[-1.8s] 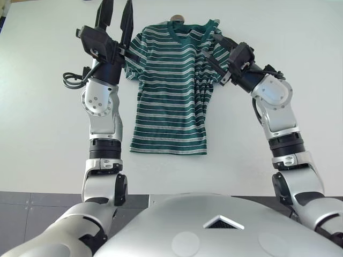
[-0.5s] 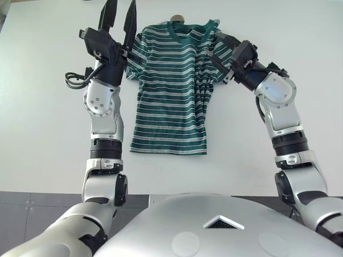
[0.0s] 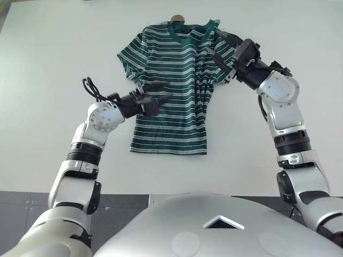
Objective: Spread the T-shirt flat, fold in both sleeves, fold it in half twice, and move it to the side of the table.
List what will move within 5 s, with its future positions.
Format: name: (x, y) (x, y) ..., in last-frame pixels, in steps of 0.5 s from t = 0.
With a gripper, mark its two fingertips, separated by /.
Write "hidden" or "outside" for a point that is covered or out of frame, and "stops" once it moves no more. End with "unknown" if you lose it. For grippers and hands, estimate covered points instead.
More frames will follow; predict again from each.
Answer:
green striped T-shirt: (173, 85) (151, 96) (151, 100) (151, 101) (162, 107) (203, 125) (205, 126) stops
left gripper: (168, 84)/(173, 95) (121, 100)/(122, 110) (79, 0)/(96, 4) (84, 0)/(102, 2) (88, 0)/(107, 0) (98, 5)/(115, 10) (125, 59)/(133, 67) (134, 84)/(141, 89) (139, 78)/(145, 82) (147, 73)/(152, 76) (154, 67)/(159, 71)
right gripper: (207, 48)/(217, 31) (201, 81)/(205, 65) (179, 102)/(180, 96) (181, 111)/(180, 105) (194, 125)/(192, 119) (241, 150)/(238, 142) (229, 131)/(226, 114) (220, 119)/(218, 100) (233, 113)/(234, 97) (256, 105)/(262, 93) (279, 97)/(290, 89)

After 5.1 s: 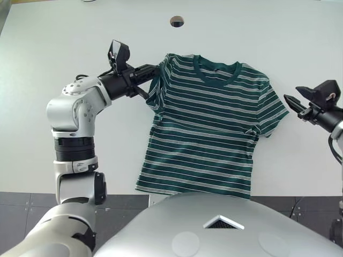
left gripper: (156, 66)/(160, 70) (177, 78)/(181, 81) (188, 78)/(196, 84) (185, 70)/(199, 78) (179, 62)/(199, 72) stops
right gripper: (284, 95)/(295, 88) (279, 106)/(287, 101) (275, 107)/(281, 102) (274, 105)/(280, 101) (274, 104)/(278, 101) (255, 90)/(259, 87) (233, 88)/(237, 84) (229, 83)/(233, 79) (266, 88)/(272, 83) (250, 112)/(252, 106) (231, 119)/(232, 112)

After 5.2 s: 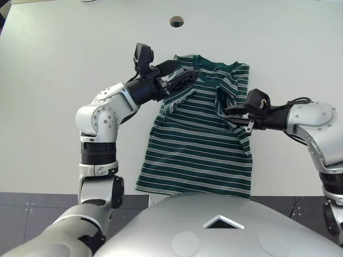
green striped T-shirt: (201, 129) (201, 129) (200, 124) (200, 119) (199, 115) stops
left gripper: (181, 62)/(201, 72) (174, 60)/(193, 71) (163, 91)/(171, 105) (153, 121)/(149, 140) (146, 145)/(133, 166) (156, 140)/(143, 161) (165, 143)/(154, 163) (173, 174)/(166, 186) (174, 180)/(171, 188) (170, 162)/(168, 172) (162, 156)/(157, 167)
right gripper: (222, 117)/(225, 110) (227, 88)/(230, 81) (249, 107)/(250, 99) (271, 125)/(270, 117) (286, 144)/(283, 134) (270, 163)/(264, 150) (263, 166)/(256, 152) (260, 164)/(256, 157) (258, 163)/(256, 161) (257, 161)/(256, 158) (257, 160)/(256, 157)

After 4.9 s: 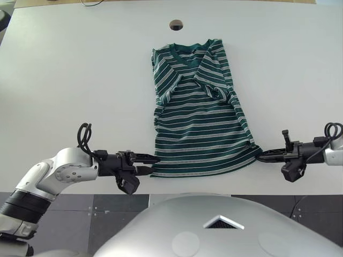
green striped T-shirt: (198, 114) (198, 115) (198, 115) (198, 115) (196, 118) (193, 118) (190, 127) (185, 97) (182, 89) (185, 88) (182, 87)
left gripper: (160, 160)/(155, 170) (168, 142)/(165, 155) (155, 165)/(150, 175) (165, 157)/(161, 166) (163, 169)/(162, 172) (169, 165)/(166, 169) (156, 158)/(155, 162) (132, 84)/(136, 89) (129, 72)/(134, 77) (138, 66)/(142, 71) (148, 66)/(153, 76)
right gripper: (257, 160)/(256, 157) (257, 160)/(255, 157) (257, 160)/(255, 157) (255, 160)/(254, 157) (255, 160)/(254, 157) (240, 172)/(239, 168) (240, 160)/(238, 156) (228, 82)/(226, 78) (221, 47)/(220, 42) (223, 52)/(223, 47) (211, 62)/(212, 49)

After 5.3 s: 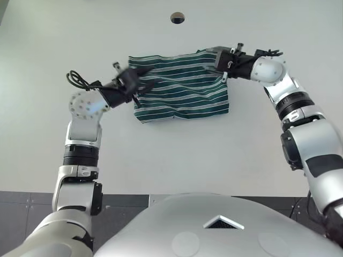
green striped T-shirt: (181, 87) (190, 91) (203, 127) (203, 127) (203, 127) (203, 127) (203, 127) (203, 128) (200, 134) (196, 134) (191, 126)
left gripper: (155, 66)/(160, 80) (167, 71)/(168, 78) (180, 55)/(176, 58) (177, 77)/(172, 83) (175, 100)/(169, 108) (175, 118)/(167, 127) (178, 130)/(167, 138) (174, 138)/(169, 142) (170, 152)/(167, 156) (166, 148)/(165, 154) (158, 131)/(158, 136)
right gripper: (203, 67)/(206, 50) (200, 109)/(197, 100) (195, 145)/(188, 131) (209, 152)/(204, 137) (222, 160)/(220, 142) (227, 164)/(226, 145) (221, 165)/(217, 146) (217, 164)/(214, 156) (218, 163)/(216, 158) (227, 154)/(226, 148) (226, 130)/(226, 124)

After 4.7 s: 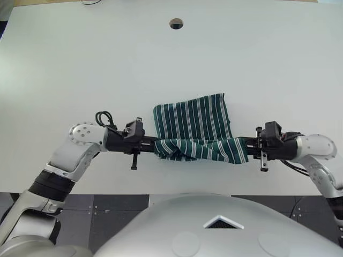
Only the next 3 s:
green striped T-shirt: (195, 132) (189, 122) (189, 117) (189, 112) (189, 107) (328, 96) (342, 101)
left gripper: (165, 141)/(164, 148) (154, 124)/(154, 128) (150, 100)/(154, 105) (136, 75)/(142, 78) (115, 49)/(121, 48) (101, 24)/(108, 21) (93, 0)/(103, 0)
right gripper: (233, 148)/(232, 141) (222, 118)/(222, 112) (220, 96)/(224, 91) (207, 95)/(211, 87) (188, 107)/(188, 96) (322, 79)/(326, 71) (294, 0)/(307, 0)

